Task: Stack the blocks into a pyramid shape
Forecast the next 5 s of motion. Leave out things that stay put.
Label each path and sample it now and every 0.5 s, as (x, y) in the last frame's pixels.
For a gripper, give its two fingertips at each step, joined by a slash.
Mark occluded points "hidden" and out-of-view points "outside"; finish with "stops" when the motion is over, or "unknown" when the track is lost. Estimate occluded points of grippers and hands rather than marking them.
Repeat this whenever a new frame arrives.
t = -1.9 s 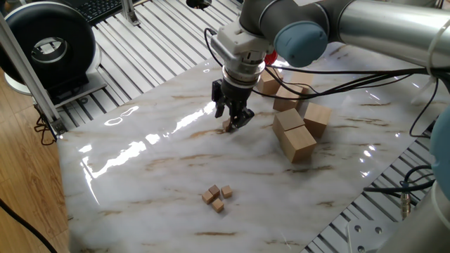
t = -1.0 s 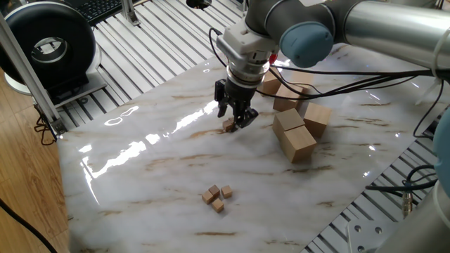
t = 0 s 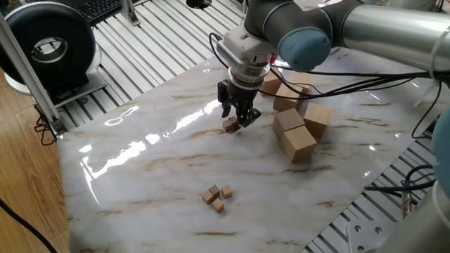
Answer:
gripper: (236, 129)/(225, 118) (235, 129)/(226, 120) (234, 128)/(227, 121) (233, 128)/(227, 121) (234, 130)/(224, 119) (234, 126)/(224, 114) (226, 125)/(219, 112) (215, 130)/(212, 116) (195, 144)/(195, 130) (189, 161)/(192, 150) (200, 172)/(204, 160)

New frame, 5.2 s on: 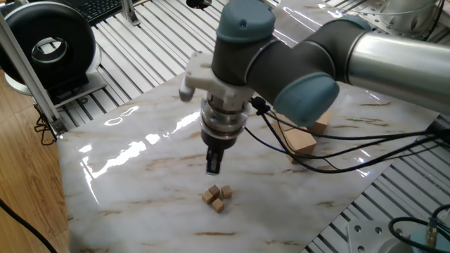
gripper: (210, 174)/(212, 161) (215, 178)/(215, 165) (218, 173)/(217, 161) (218, 177)/(216, 164) (216, 185)/(214, 172) (221, 187)/(218, 174) (225, 193)/(219, 179) (230, 193)/(224, 181) (229, 191)/(226, 185) (229, 188)/(226, 182) (229, 185)/(226, 179)

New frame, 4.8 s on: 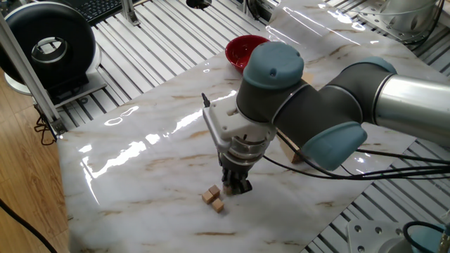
gripper: (229, 185)/(226, 179) (227, 188)/(224, 181) (225, 193)/(222, 185) (223, 192)/(221, 187) (223, 190)/(222, 187) (223, 188)/(222, 185) (224, 196)/(218, 182) (225, 196)/(218, 182) (225, 193)/(218, 179) (222, 190)/(215, 177) (226, 195)/(217, 178)

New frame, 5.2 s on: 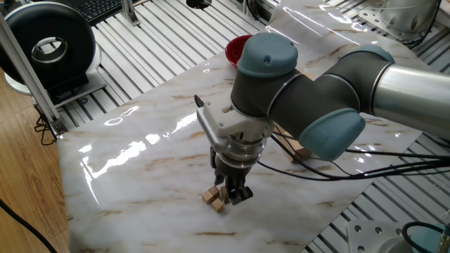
gripper: (228, 201)/(219, 184) (233, 207)/(224, 191) (231, 208)/(222, 191) (230, 208)/(221, 191) (230, 204)/(220, 187) (228, 200)/(218, 183) (226, 198)/(216, 182) (225, 199)/(216, 182) (227, 198)/(218, 183) (225, 196)/(220, 187) (227, 192)/(224, 185)

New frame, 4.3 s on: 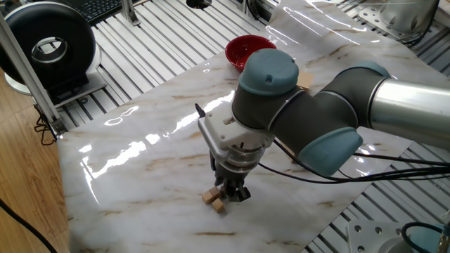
small wooden cube: (226, 192) (227, 190) (227, 188) (227, 187) (227, 187) (231, 182) stops
small wooden cube: (214, 193) (216, 191) (217, 190) (217, 190) (217, 190) (222, 187) stops
gripper: (226, 197)/(219, 185) (225, 194)/(222, 188) (228, 191)/(225, 185) (226, 190)/(223, 184) (225, 192)/(221, 183) (231, 189)/(225, 177) (232, 187)/(225, 176) (233, 186)/(225, 173) (235, 186)/(226, 173) (234, 186)/(227, 175) (233, 185)/(228, 177)

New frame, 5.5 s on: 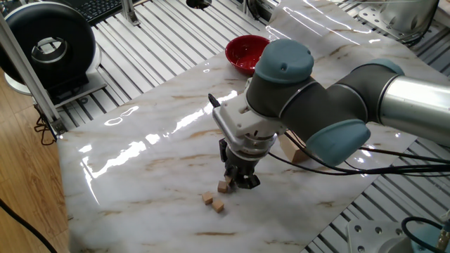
small wooden cube: (230, 180) (233, 172) (236, 156) (240, 147) (241, 142) (239, 143) (233, 148) (228, 144) (224, 138) stops
gripper: (233, 183)/(229, 176) (235, 178)/(231, 172) (237, 164)/(234, 159) (242, 150)/(239, 145) (243, 144)/(240, 140) (242, 146)/(239, 142) (234, 152)/(232, 147) (229, 149)/(227, 144) (225, 142)/(224, 137) stops

